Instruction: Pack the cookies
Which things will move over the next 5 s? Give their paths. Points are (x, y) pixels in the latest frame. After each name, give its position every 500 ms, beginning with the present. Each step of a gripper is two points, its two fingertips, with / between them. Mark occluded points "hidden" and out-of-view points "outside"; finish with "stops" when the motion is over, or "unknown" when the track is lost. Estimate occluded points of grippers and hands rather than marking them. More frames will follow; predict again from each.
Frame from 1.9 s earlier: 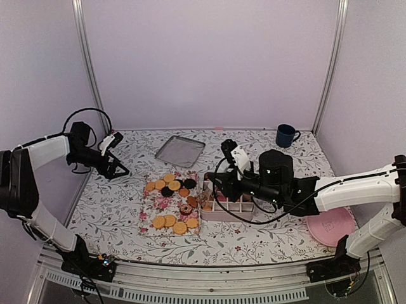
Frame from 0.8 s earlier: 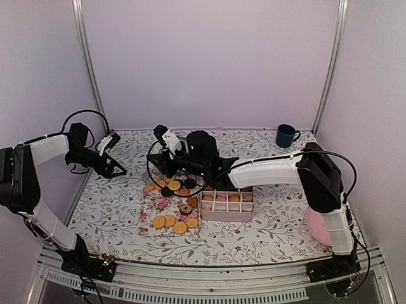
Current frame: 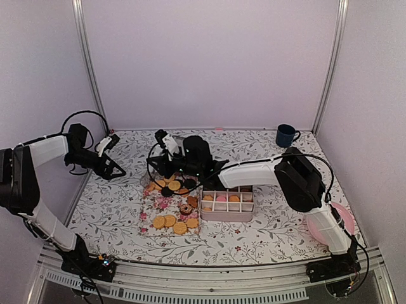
white-handled metal tongs: (159, 166) (160, 165) (162, 156) (202, 156) (224, 166) (228, 175) (227, 176) (220, 175) (208, 173) (196, 172) (181, 178)
round golden cookie: (150, 186) (149, 188) (151, 181) (188, 185) (212, 195) (219, 203) (221, 207) (221, 208) (221, 208) (221, 208) hidden
robot's right gripper: (148, 160)/(154, 155) (150, 160)/(154, 157) (155, 148)/(158, 145) (198, 144)/(202, 141) (221, 165)/(225, 161) (220, 171)/(224, 167) (220, 173)/(225, 168) (207, 159)/(213, 153) (175, 149)/(181, 143) (173, 153)/(179, 148) (175, 171)/(180, 165)

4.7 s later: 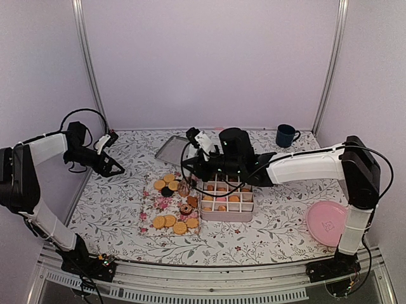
white-handled metal tongs: (190, 171) (172, 185) (162, 195) (160, 200) (159, 202) (163, 188) (192, 173) (222, 175) (234, 181) (235, 181) (234, 177)
round golden cookie: (159, 222) (159, 222) (159, 222) (159, 222) (160, 224) (162, 210) (185, 196) (215, 197) (231, 203) stops
robot's right gripper: (181, 164)/(186, 159) (164, 178)/(169, 170) (153, 189)/(158, 181) (149, 196)/(154, 187) (149, 196)/(153, 189) (152, 185)/(156, 178) (179, 154)/(184, 148) (218, 166)/(223, 161) (227, 167)/(233, 162) (227, 167)/(235, 161) (226, 161)/(233, 155)

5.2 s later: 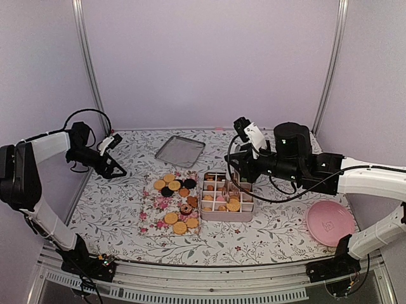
white-handled metal tongs: (233, 172) (243, 172) (240, 174) (242, 175) (245, 176) (250, 176) (243, 162) (205, 161) (174, 162) (170, 159) (169, 158)
robot's left gripper: (117, 165)/(126, 174) (117, 165)/(126, 174) (117, 165)/(126, 174) (118, 164)/(126, 173) (119, 165)/(128, 173) (120, 163)/(128, 172) (120, 163)/(129, 172) (136, 165)/(140, 175) (151, 178)/(147, 189) (157, 186)/(151, 194) (158, 189)/(155, 193)
robot's right gripper: (226, 157)/(233, 152) (234, 158)/(240, 152) (237, 159)/(242, 154) (240, 160)/(245, 156) (248, 164)/(252, 160) (252, 164)/(256, 160) (249, 155)/(252, 151) (200, 143)/(203, 140) (172, 142)/(176, 139) (169, 143)/(172, 140) (169, 140)/(172, 137)

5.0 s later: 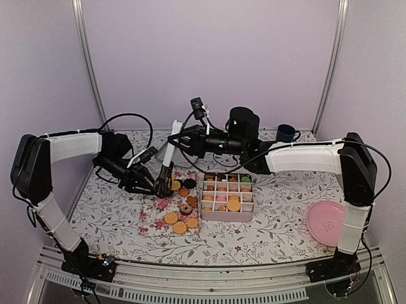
white-handled metal tongs: (169, 158) (170, 158) (174, 157) (176, 157) (176, 158) (176, 159) (177, 160) (178, 163) (182, 163) (208, 171) (238, 180)
robot's left gripper: (158, 189)/(155, 193) (158, 190)/(158, 190) (158, 188)/(158, 188) (160, 190)/(160, 190) (161, 187)/(161, 187) (160, 189)/(160, 189) (160, 190)/(160, 190) (160, 189)/(160, 189) (161, 183)/(160, 188) (152, 167)/(154, 179) (144, 160)/(147, 172)
robot's right gripper: (169, 139)/(172, 136) (166, 141)/(172, 136) (171, 155)/(177, 147) (174, 158)/(174, 152) (177, 153)/(178, 149) (183, 149)/(183, 146) (176, 154)/(175, 151) (176, 159)/(176, 155) (177, 162)/(179, 156) (203, 158)/(207, 151) (234, 170)/(240, 162)

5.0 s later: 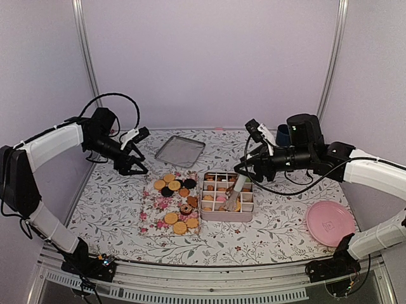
white-handled metal tongs: (241, 181) (242, 184) (241, 179) (239, 178) (237, 176) (235, 174) (221, 166) (200, 171) (182, 180) (179, 183) (176, 173)
robot's left gripper: (144, 160)/(147, 172) (144, 163)/(147, 174) (146, 168)/(147, 178) (146, 171)/(147, 180) (146, 173)/(147, 182) (146, 175)/(147, 184) (146, 175)/(146, 184) (141, 178)/(142, 186) (144, 182)/(144, 191) (149, 187)/(148, 196) (156, 198)/(154, 205)
robot's right gripper: (235, 169)/(241, 161) (238, 169)/(244, 162) (230, 151)/(234, 147) (223, 140)/(226, 137) (221, 132)/(224, 129) (227, 147)/(230, 143) (223, 126)/(227, 123) (183, 145)/(186, 142) (169, 149)/(173, 146) (167, 154)/(172, 152) (170, 140)/(176, 141)

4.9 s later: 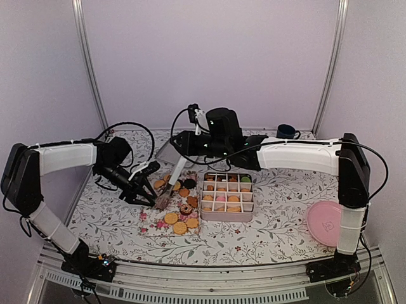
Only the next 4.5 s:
white-handled metal tongs: (176, 174) (170, 165) (182, 198) (170, 202) stops
robot's left gripper: (156, 198)/(154, 204) (158, 198)/(157, 202) (157, 201)/(157, 201) (158, 202)/(157, 209) (152, 199)/(153, 206) (155, 208)/(157, 212) (155, 213)/(156, 216) (155, 214)/(156, 218) (154, 216)/(156, 222) (156, 214)/(156, 214)
robot's right gripper: (170, 142)/(176, 142) (169, 133)/(174, 134) (169, 135)/(183, 137) (177, 134)/(192, 134) (188, 138)/(205, 136) (190, 141)/(207, 139) (190, 142)/(207, 140) (191, 145)/(208, 142) stops

